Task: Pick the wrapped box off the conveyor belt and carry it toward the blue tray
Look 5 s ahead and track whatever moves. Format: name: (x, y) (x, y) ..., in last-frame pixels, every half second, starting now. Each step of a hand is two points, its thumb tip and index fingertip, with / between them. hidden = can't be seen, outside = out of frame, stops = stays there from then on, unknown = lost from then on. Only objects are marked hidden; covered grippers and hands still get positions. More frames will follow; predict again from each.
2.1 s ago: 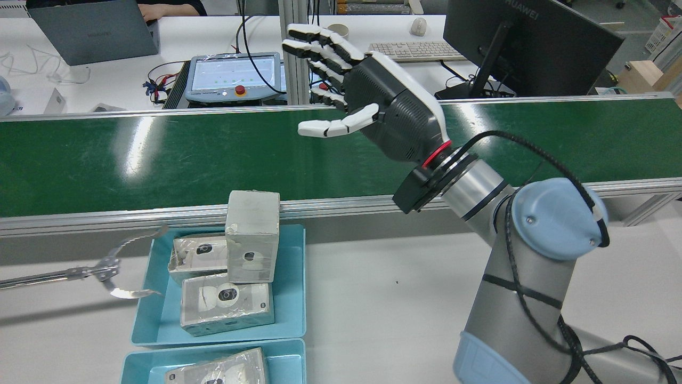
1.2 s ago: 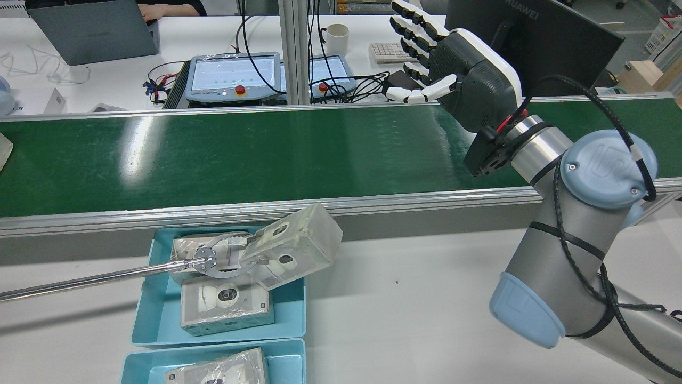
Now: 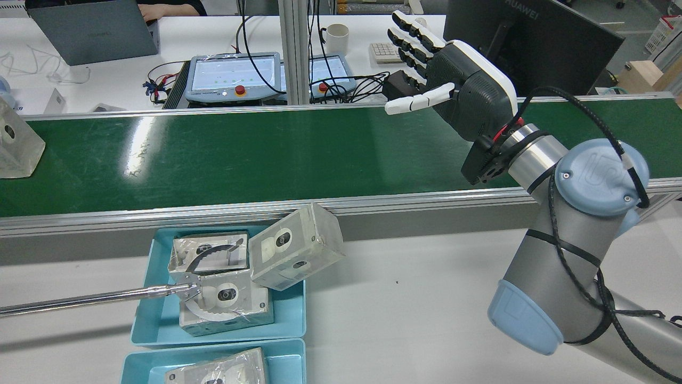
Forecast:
large wrapped white box: (12, 139) (21, 132) (32, 130) (43, 127) (53, 127) (64, 126) (89, 125) (103, 124) (128, 124) (141, 123) (154, 123)
five-fingered robot hand: (386, 108)/(393, 14) (384, 109)/(391, 17) (388, 119)/(394, 28) (399, 118)/(398, 39) (399, 114)/(399, 42) (391, 117)/(399, 44) (390, 115)/(400, 43) stops

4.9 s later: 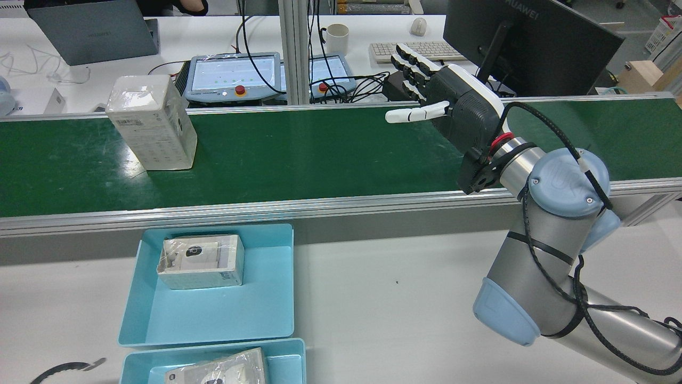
large wrapped white box: (151, 123) (175, 121) (196, 120) (213, 120) (224, 119) (243, 119) (260, 118) (279, 117) (299, 116) (308, 116) (333, 115)
white box in crinkled wrap: (218, 374) (114, 374) (32, 373) hidden hidden hidden hidden hidden hidden hidden hidden
blue plastic tray: (214, 368) (206, 370) (200, 371) (200, 371) (200, 371) (194, 370) (188, 368) stops
five-fingered robot hand: (386, 117)/(397, 46) (382, 119)/(393, 49) (378, 120)/(390, 52) (376, 122)/(389, 54) (374, 125)/(387, 58) (373, 129)/(386, 63) (372, 131)/(386, 64) (370, 130)/(384, 64) stops

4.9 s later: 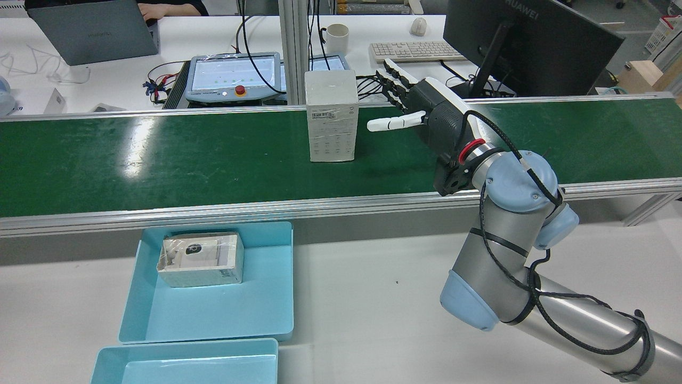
large wrapped white box: (331, 115) (342, 114) (356, 114) (367, 115) (374, 118) (381, 121) (335, 138) (281, 158) (252, 185) (231, 203) (223, 199)
five-fingered robot hand: (368, 126)/(385, 62) (367, 128)/(381, 66) (366, 128)/(379, 68) (366, 124)/(377, 71) (368, 116)/(372, 74) (371, 108)/(368, 76) (327, 119)/(325, 90) (277, 134)/(276, 105) (247, 163)/(246, 129) (224, 189)/(222, 144) (213, 208)/(206, 135)

